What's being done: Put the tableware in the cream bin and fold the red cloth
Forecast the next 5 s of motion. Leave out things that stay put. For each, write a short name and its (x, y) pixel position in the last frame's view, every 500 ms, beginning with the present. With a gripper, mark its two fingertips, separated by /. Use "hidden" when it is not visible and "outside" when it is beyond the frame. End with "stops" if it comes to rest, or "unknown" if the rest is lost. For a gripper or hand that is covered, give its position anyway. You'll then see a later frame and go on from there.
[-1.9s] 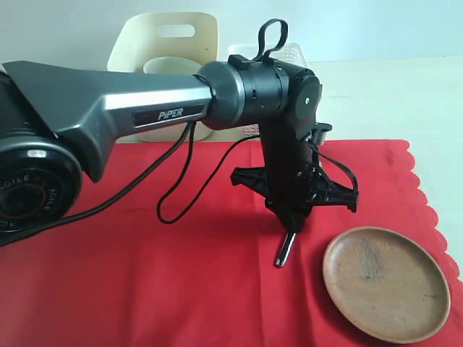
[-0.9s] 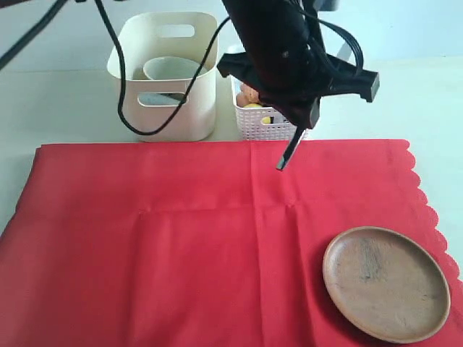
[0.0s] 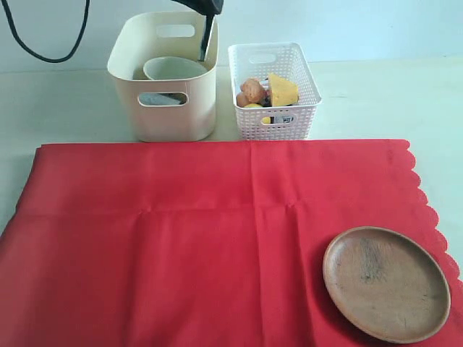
metal table knife: (212, 7) hidden hidden (164, 16) (166, 51) (162, 78) hidden hidden hidden hidden hidden
robot's left gripper: (210, 8)/(220, 7) outside outside (164, 18)/(172, 18) (162, 62)/(170, 63) (149, 65)/(172, 66) (143, 35)/(172, 31) (223, 104)/(253, 100) (290, 220)/(322, 223) (311, 265)/(344, 268) (325, 259)/(358, 264)

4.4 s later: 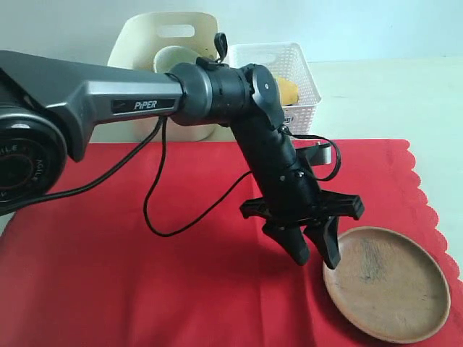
brown wooden plate: (386, 284) (386, 284) (390, 288) (393, 288) (387, 257) (371, 195) (362, 146) (322, 72) (191, 5) (137, 4) (148, 42)
robot's left gripper: (307, 263)/(339, 267) (326, 262)/(359, 266) (326, 261)/(358, 265) (338, 267)/(346, 268) (331, 222)/(338, 223) (320, 172)/(327, 171) (309, 127)/(316, 126) (266, 57)/(273, 55) outside outside (110, 40)/(114, 39)

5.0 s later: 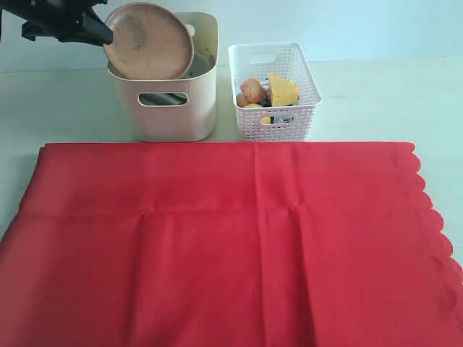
brown wooden plate: (148, 42) (165, 85) stops
robot's left gripper: (110, 40)/(114, 39) (127, 45)/(143, 40) (119, 23)/(141, 15) (65, 25)/(91, 18) (28, 65)/(57, 59) (7, 137)/(38, 131) (5, 187)/(36, 181) outside/(14, 192) outside/(15, 192) outside/(18, 202) outside/(26, 199)

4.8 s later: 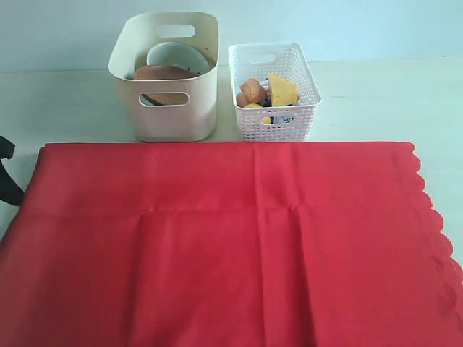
red scalloped cloth: (233, 254) (233, 254) (233, 254) (233, 254) (233, 254) (229, 254) (215, 254) (202, 253) (204, 253) (229, 252) (259, 252)
robot's left gripper: outside/(24, 200) (1, 227)/(30, 216) (3, 239)/(32, 229) (11, 242)/(39, 232) (29, 250)/(54, 239) (45, 244)/(47, 243) outside outside (50, 181)/(52, 180) (152, 162)/(154, 161) (260, 172)/(262, 171)
robot's right gripper: outside outside (433, 188)/(434, 188) (432, 189)/(432, 189) (429, 185)/(429, 185) (369, 208)/(369, 208) (337, 224)/(338, 224) (339, 240)/(340, 240) stops

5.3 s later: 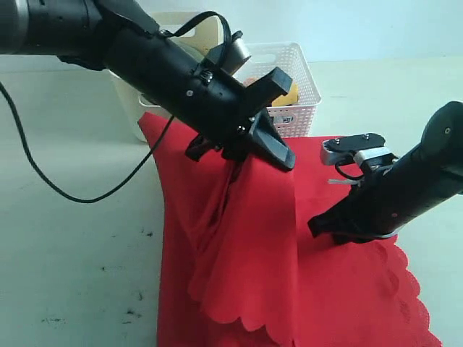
red scalloped cloth: (279, 252) (283, 253) (288, 253) (293, 254) (294, 255) (295, 256) (295, 256) (293, 248) (293, 245) stops
robot's left gripper: (292, 172)/(294, 171) (309, 185)/(311, 184) (308, 192)/(342, 175) (305, 185)/(349, 176) (234, 175)/(274, 182) (166, 199)/(204, 206) (234, 199)/(271, 186) (310, 133)/(330, 93) (237, 202)/(269, 190) (249, 243)/(284, 262) (367, 287)/(411, 312)
robot's right gripper: (336, 242)/(336, 242) (375, 209)/(375, 209) (403, 198)/(403, 197) (412, 189)/(413, 189) (413, 190)/(414, 190) (413, 187)/(413, 187) (410, 183)/(411, 183) (407, 182)/(407, 182) (406, 181)/(406, 181) (405, 180)/(405, 180) (402, 182)/(402, 182)

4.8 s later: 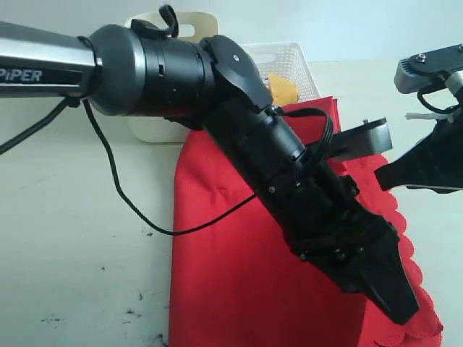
red scalloped cloth: (293, 243) (293, 243) (293, 243) (293, 243) (297, 244) (332, 250) (349, 253) (362, 247) (385, 236) (408, 226) (430, 218)
robot's left gripper: (367, 298)/(413, 322) (396, 333)/outside outside (291, 297)/(332, 339) (171, 199)/(211, 226) (141, 150)/(183, 169) (90, 90)/(139, 106) outside/(36, 2) outside outside outside
robot's right gripper: (404, 181)/(405, 181) (402, 188)/(402, 188) (370, 183)/(370, 183) (353, 185)/(353, 185) (322, 196)/(322, 196) (394, 234)/(395, 234) (451, 232)/(452, 232) (379, 196)/(379, 196) (369, 250)/(370, 250) (418, 222)/(418, 222) outside

